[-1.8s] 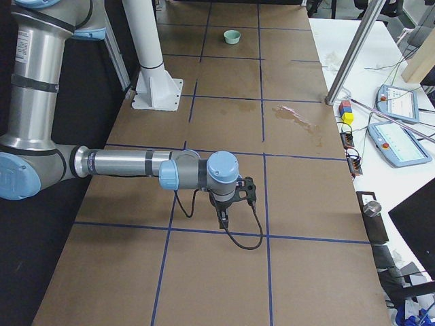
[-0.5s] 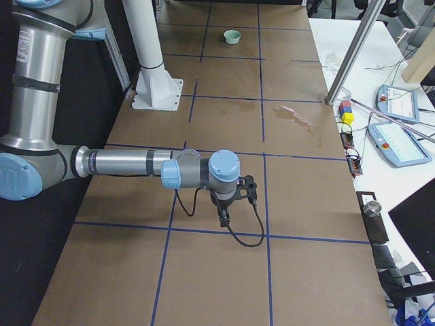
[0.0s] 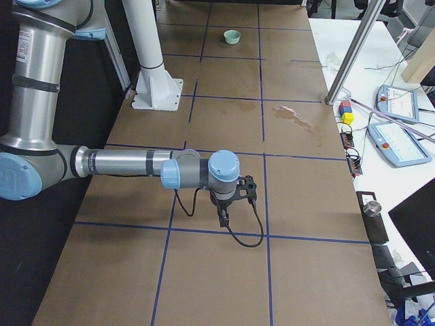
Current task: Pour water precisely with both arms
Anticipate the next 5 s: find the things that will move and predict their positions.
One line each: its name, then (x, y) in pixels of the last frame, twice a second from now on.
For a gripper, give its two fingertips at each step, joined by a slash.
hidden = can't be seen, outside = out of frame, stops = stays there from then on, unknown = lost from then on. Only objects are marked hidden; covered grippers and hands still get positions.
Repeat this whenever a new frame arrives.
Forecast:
pale green bowl: (232, 37) (232, 37) (232, 37) (232, 37) (232, 37) (232, 37) (235, 45) (236, 55) (232, 73) (231, 83) (233, 88)
robot's left gripper: outside/(236, 3) (238, 14)/(237, 19) (235, 26)/(235, 31) (234, 30)/(234, 35) (234, 33)/(234, 35) (234, 34)/(234, 35) (238, 37)/(238, 37) (237, 52)/(237, 52) (232, 70)/(232, 70) (233, 82)/(233, 82) (235, 86)/(235, 86)
robot's right gripper: (220, 199)/(223, 222) (220, 198)/(223, 221) (220, 198)/(224, 221) (222, 196)/(225, 219) (223, 192)/(227, 214) (223, 190)/(227, 212) stops

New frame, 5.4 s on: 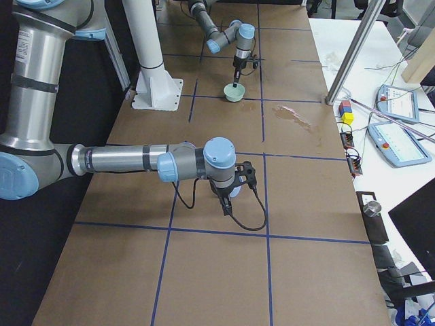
robot's left gripper: (236, 88)/(236, 88) (235, 89)/(235, 90) (235, 89)/(235, 92) (237, 81)/(236, 86) (236, 77)/(235, 82) (236, 76)/(235, 81) (237, 74)/(237, 78) (236, 72)/(236, 77) stops
robot's right gripper: (221, 188)/(227, 210) (219, 189)/(225, 211) (219, 189)/(224, 211) (221, 187)/(226, 209) (223, 175)/(225, 197) (223, 168)/(226, 187) (223, 166)/(224, 184) (224, 171)/(223, 189) (225, 175)/(224, 192) stops

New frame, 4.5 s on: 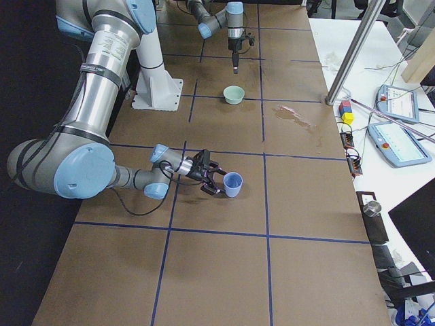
blue cup: (232, 185) (232, 185) (232, 185) (232, 185) (232, 185) (232, 185) (232, 185) (236, 179) (241, 170) (246, 160) (246, 143)
robot's right gripper: (226, 174)/(225, 191) (228, 177)/(227, 193) (231, 178)/(230, 194) (232, 180)/(231, 197) (233, 179)/(232, 195) (233, 179)/(232, 196) (235, 180)/(234, 196) (238, 178)/(237, 194) (240, 179)/(239, 194) (249, 164)/(250, 177) (255, 132)/(259, 143)

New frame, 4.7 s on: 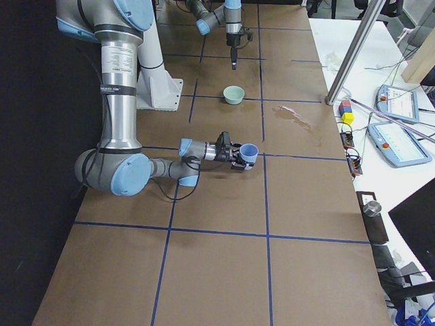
blue cup: (248, 156) (245, 134) (242, 111) (239, 95) stops
robot's left gripper: (235, 67)/(235, 70) (235, 65)/(234, 68) (235, 64)/(235, 67) (238, 60)/(238, 63) (238, 57)/(238, 60) (237, 56)/(238, 59) (237, 54)/(237, 57) stops
robot's right gripper: (252, 151)/(254, 164) (256, 120)/(260, 130) (247, 96)/(251, 103) (241, 93)/(244, 99) (239, 89)/(243, 93) (239, 91)/(243, 93) (239, 95)/(244, 92) stops

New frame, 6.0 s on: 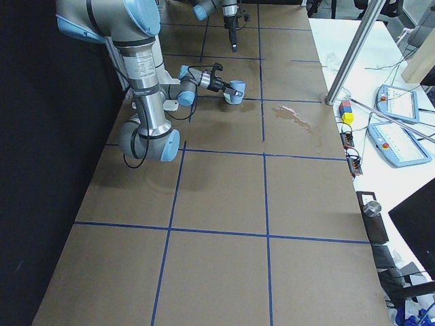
blue cup: (237, 92) (238, 107) (239, 122) (239, 137) (239, 163) (240, 176) (242, 180) (241, 183) stops
robot's right gripper: (240, 92)/(243, 95) (241, 98)/(242, 106) (245, 114)/(244, 124) (245, 135)/(243, 147) (246, 161)/(244, 175) (246, 174)/(244, 188) (248, 176)/(246, 190) (247, 179)/(245, 194) (246, 177)/(244, 195) (245, 177)/(243, 195) (246, 172)/(246, 190)

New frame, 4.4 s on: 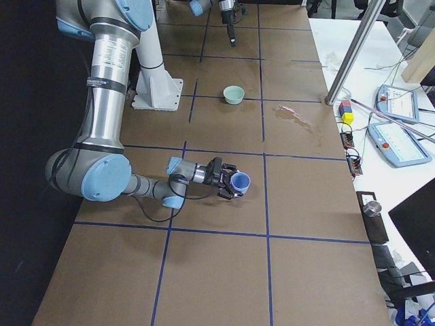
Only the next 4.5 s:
robot's left gripper: (234, 46)/(235, 48) (234, 46)/(235, 48) (233, 48)/(234, 50) (232, 59)/(233, 63) (233, 72)/(234, 78) (232, 82)/(233, 89) (233, 85)/(234, 93) (231, 86)/(232, 94) (231, 91)/(231, 93) (233, 87)/(233, 87)
robot's right gripper: (245, 177)/(243, 195) (245, 175)/(244, 193) (248, 169)/(248, 188) (254, 174)/(255, 194) (260, 182)/(263, 202) (251, 190)/(256, 213) (241, 194)/(249, 218) stops

